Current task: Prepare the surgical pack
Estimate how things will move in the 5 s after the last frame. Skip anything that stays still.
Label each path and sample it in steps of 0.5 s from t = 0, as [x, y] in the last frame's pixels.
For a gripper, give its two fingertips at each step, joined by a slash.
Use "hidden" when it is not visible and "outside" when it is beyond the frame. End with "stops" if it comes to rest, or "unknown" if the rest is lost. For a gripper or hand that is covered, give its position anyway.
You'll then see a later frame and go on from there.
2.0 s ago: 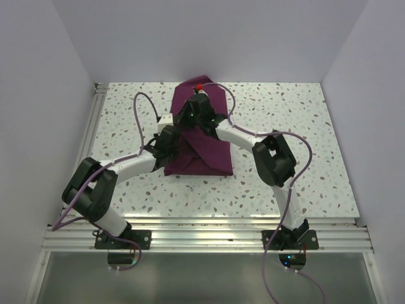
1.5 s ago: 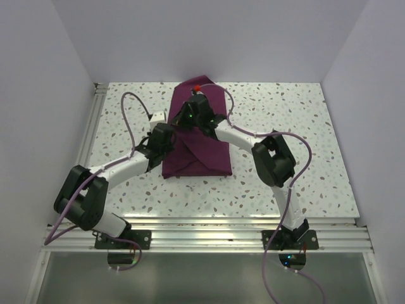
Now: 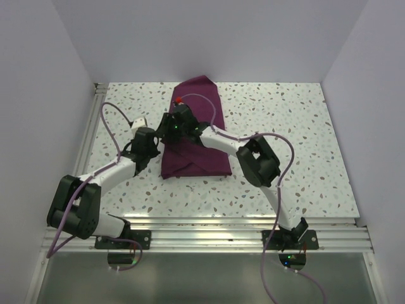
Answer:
purple surgical drape: [196, 130] [196, 130] [196, 130] [196, 130] [196, 130] [197, 139] [200, 148] stops
robot's left gripper: [151, 149]/[153, 148] [147, 141]/[159, 137] [159, 139]/[167, 135] [166, 139]/[166, 139] [166, 140]/[166, 140] [167, 152]/[167, 152] [170, 165]/[170, 165] [151, 166]/[163, 160] [161, 132]/[172, 128] [170, 115]/[179, 112] [179, 112]/[183, 111]
robot's right gripper: [154, 135]/[162, 137] [197, 111]/[207, 115] [225, 146]/[235, 148] [223, 153]/[232, 154] [217, 160]/[225, 161] [221, 171]/[227, 171] [229, 187]/[236, 188] [226, 169]/[238, 169] [223, 130]/[228, 131] [212, 106]/[216, 108] [215, 110]/[215, 110]

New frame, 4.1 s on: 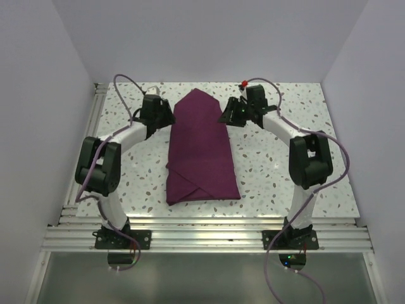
robot's left gripper: [163, 122]/[174, 118] [174, 115]/[180, 113] [179, 112]/[182, 110] [170, 104]/[175, 102] [167, 107]/[175, 104] [171, 109]/[176, 106] [173, 108]/[173, 108] [176, 104]/[176, 104] [174, 101]/[174, 101] [170, 99]/[170, 99] [166, 105]/[166, 105]
robot's right gripper: [219, 121]/[226, 123] [212, 108]/[213, 109] [217, 110]/[217, 110] [222, 101]/[223, 102] [220, 97]/[223, 101] [215, 102]/[216, 104] [216, 102]/[216, 102] [219, 100]/[219, 100] [220, 99]/[220, 99] [222, 93]/[222, 93] [227, 102]/[227, 102]

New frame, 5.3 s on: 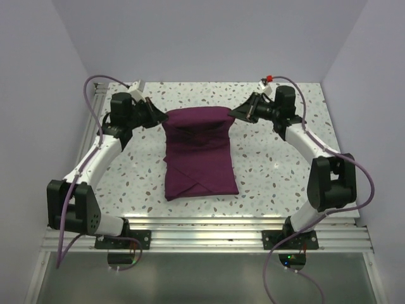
purple surgical drape: [199, 153] [200, 165] [200, 171] [200, 172] [200, 171] [204, 165] [210, 155] [208, 158] [205, 160] stops
robot's left gripper: [167, 116]/[167, 116] [169, 141]/[169, 141] [168, 174]/[168, 174] [166, 184]/[170, 183] [167, 182]/[171, 181] [174, 171]/[174, 171] [186, 143]/[186, 143] [174, 157]/[175, 157] [156, 162]/[167, 160] [161, 179]/[175, 176] [183, 197]/[184, 197]
robot's right gripper: [230, 113]/[230, 113] [234, 137]/[234, 137] [235, 171]/[235, 171] [234, 184]/[238, 186] [231, 184]/[238, 187] [229, 181]/[231, 182] [229, 176]/[232, 177] [227, 181]/[230, 182] [227, 175]/[238, 175] [216, 165]/[226, 161] [198, 165]/[209, 155]

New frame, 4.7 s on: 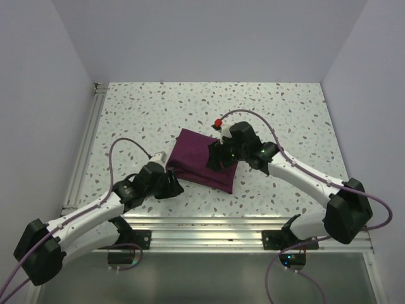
purple surgical drape: [205, 160] [205, 160] [205, 160] [205, 160] [210, 156] [220, 147] [228, 142] [232, 140] stops
robot's left gripper: [173, 190]/[183, 189] [185, 195]/[185, 195] [190, 190]/[190, 190] [197, 188]/[197, 188] [197, 178]/[197, 178] [209, 159]/[209, 159] [209, 145]/[209, 145] [206, 149]/[206, 149] [208, 152]/[208, 152] stops
robot's right gripper: [207, 166]/[218, 160] [197, 168]/[207, 158] [193, 173]/[200, 163] [196, 166]/[196, 166] [196, 168]/[196, 168] [206, 156]/[206, 156] [211, 143]/[211, 142] [214, 131]/[224, 132] [206, 142]/[220, 137] [211, 142]/[226, 134] [213, 139]/[226, 131]

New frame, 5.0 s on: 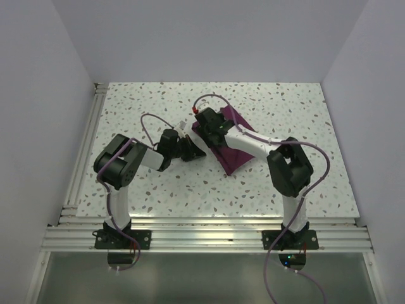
purple surgical drape: [232, 140] [232, 140] [232, 138] [233, 136] [233, 132] [232, 131] [231, 131] [230, 130] stops
robot's left gripper: [205, 154]/[205, 154] [208, 154]/[208, 154] [212, 151]/[212, 151] [216, 147]/[216, 147] [218, 144]/[218, 144] [219, 143]/[219, 143] [219, 142]/[219, 142] [218, 142]/[218, 142] [215, 141]/[215, 141] stops
robot's right gripper: [213, 139]/[226, 131] [219, 135]/[220, 134] [224, 122]/[224, 122] [216, 129]/[216, 129] [214, 124]/[214, 124] [209, 130]/[209, 130] [207, 130]/[207, 130] [206, 128]/[206, 128] [207, 128]/[207, 128] [206, 126]/[206, 126] [201, 128]/[201, 128]

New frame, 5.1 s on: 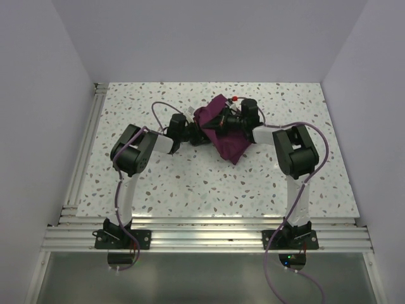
purple surgical drape: [227, 128] [225, 129] [224, 130] [220, 132] [220, 132] [217, 134] [213, 137] [213, 137] [215, 136] [217, 135] [218, 135]
robot's left gripper: [214, 138]/[214, 138] [214, 138]/[214, 138] [200, 141]/[204, 138] [180, 142]/[186, 140] [170, 135]/[178, 133] [167, 131]/[175, 129] [178, 122]/[186, 120] [187, 123]/[193, 122] [189, 130]/[189, 130] [180, 139]/[186, 138] [186, 129]/[192, 129]
robot's right gripper: [201, 128]/[201, 128] [201, 134]/[201, 134] [198, 131]/[199, 132] [195, 135]/[203, 139] [204, 127]/[215, 128] [191, 162]/[200, 160] [210, 161]/[222, 160] [223, 159]/[238, 161] [232, 157]/[233, 157] [237, 154]/[238, 154] [241, 153]/[242, 154]

